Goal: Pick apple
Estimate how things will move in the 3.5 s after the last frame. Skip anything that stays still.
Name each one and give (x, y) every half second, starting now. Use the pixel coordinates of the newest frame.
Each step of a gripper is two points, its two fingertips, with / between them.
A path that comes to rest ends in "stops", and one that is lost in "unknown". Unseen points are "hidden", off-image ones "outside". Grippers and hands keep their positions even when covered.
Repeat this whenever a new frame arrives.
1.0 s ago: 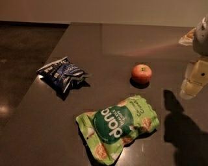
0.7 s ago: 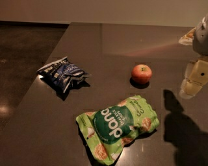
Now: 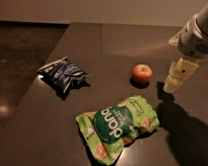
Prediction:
red apple: (142, 74) (142, 74) (142, 74) (142, 74) (142, 74) (141, 71) (139, 66) (137, 55)
robot gripper: (168, 91)/(169, 42) (155, 89)/(159, 47) (148, 87)/(154, 50) (144, 86)/(150, 53) (141, 84)/(146, 56) (140, 79)/(141, 63) (138, 74)/(139, 58) (136, 64)/(138, 47)

